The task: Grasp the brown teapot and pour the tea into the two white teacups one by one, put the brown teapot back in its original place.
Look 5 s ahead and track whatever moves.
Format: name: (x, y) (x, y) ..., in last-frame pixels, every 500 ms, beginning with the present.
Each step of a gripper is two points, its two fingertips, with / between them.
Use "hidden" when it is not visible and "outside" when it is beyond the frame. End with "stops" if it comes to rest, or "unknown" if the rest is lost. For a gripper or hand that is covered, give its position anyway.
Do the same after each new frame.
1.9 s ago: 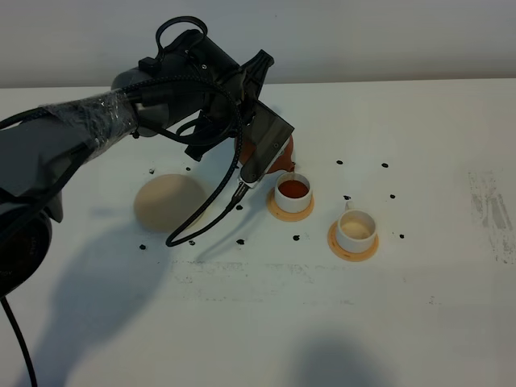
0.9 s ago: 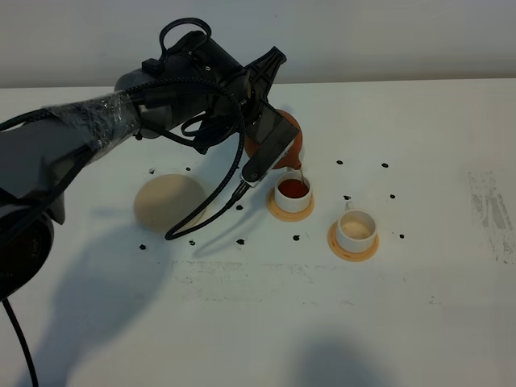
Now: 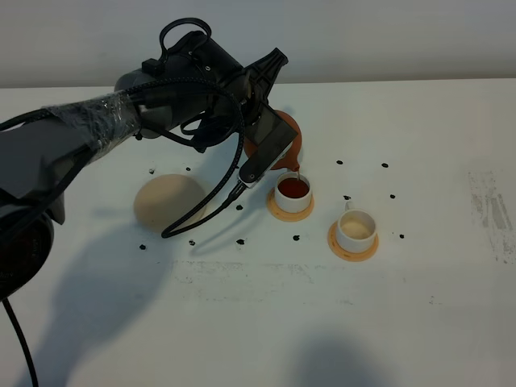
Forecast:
brown teapot: (272, 140) (271, 144) (269, 148) (260, 153) (255, 149) (250, 155) (245, 179) (241, 203) (239, 209) (238, 222) (238, 229)
black robot gripper: (241, 127)/(243, 119) (239, 133)/(240, 125) (236, 139)/(238, 131) (225, 149)/(225, 140) (219, 151)/(218, 141) (213, 162)/(212, 152) (209, 189)/(207, 179) (207, 212)/(204, 202) (206, 222)/(202, 212) (206, 238)/(202, 229) (207, 246)/(203, 237)

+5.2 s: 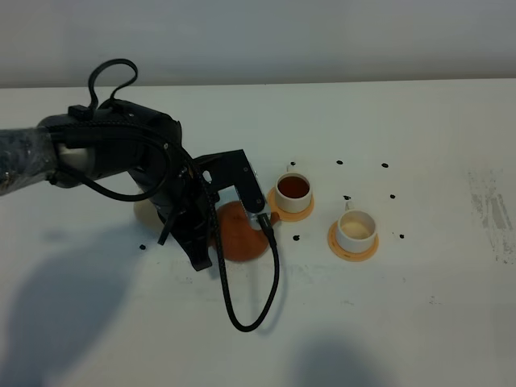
brown teapot: (239, 231) (248, 176) (284, 155) (314, 161) (316, 168) (322, 169) (327, 170) (327, 174) (336, 175) (339, 174) (344, 170)
black robot gripper: (207, 248)/(203, 239) (216, 195)/(211, 186) (249, 170)/(246, 161) (279, 166)/(278, 157) (281, 164)/(281, 155) (288, 159)/(290, 150) (296, 154)/(298, 146) (298, 155)/(300, 147) (308, 152)/(311, 144) (313, 149)/(316, 141) (322, 142)/(325, 134)

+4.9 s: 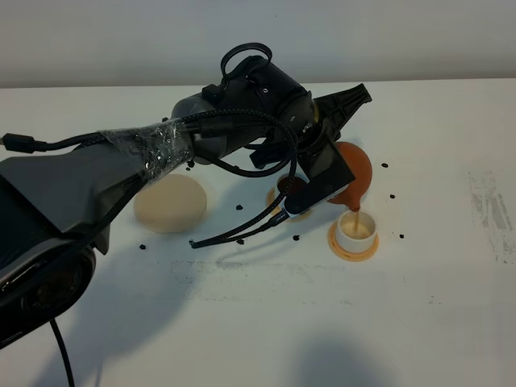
brown teapot: (343, 171) (348, 168) (350, 169) (350, 165) (353, 165) (355, 167) (353, 170) (356, 171) (357, 170) (357, 168) (358, 166)
black robot gripper: (320, 143)/(323, 135) (327, 139)/(331, 131) (331, 139)/(335, 131) (333, 136)/(337, 128) (336, 135)/(340, 127) (340, 136)/(344, 128) (340, 139)/(344, 131) (343, 139)/(347, 131) (344, 138)/(348, 130) (345, 136)/(349, 128) (346, 134)/(350, 126)

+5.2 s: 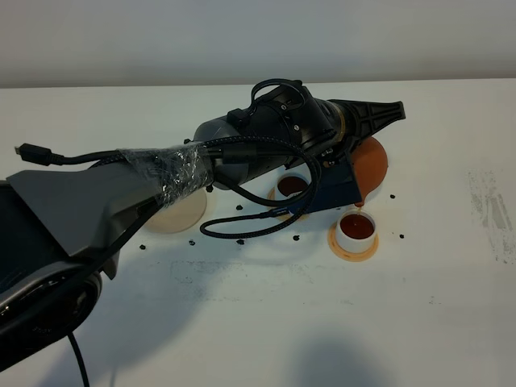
brown teapot: (359, 164) (360, 167) (357, 165) (334, 161) (272, 150) (215, 145) (186, 158) (181, 153) (168, 162) (162, 176) (163, 190)
black robot gripper: (346, 133)/(350, 125) (346, 135)/(350, 127) (339, 135)/(343, 127) (303, 145)/(305, 137) (240, 153)/(237, 145) (181, 163)/(175, 155) (156, 177)/(148, 170) (154, 177)/(146, 169) (145, 189)/(136, 183) (141, 203)/(132, 197) (143, 214)/(133, 209)

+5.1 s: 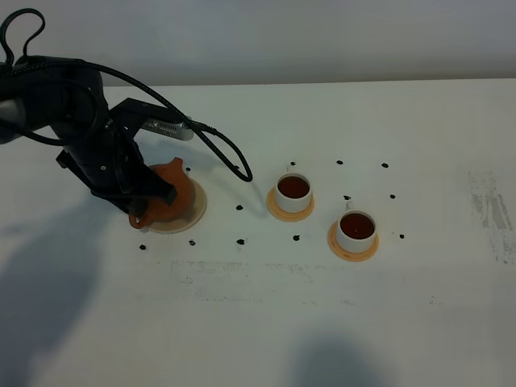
black robot gripper: (143, 217)/(133, 212) (143, 218)/(133, 213) (143, 222)/(132, 217) (125, 212)/(107, 207) (95, 195)/(65, 188) (64, 179)/(23, 170) outside outside outside outside outside

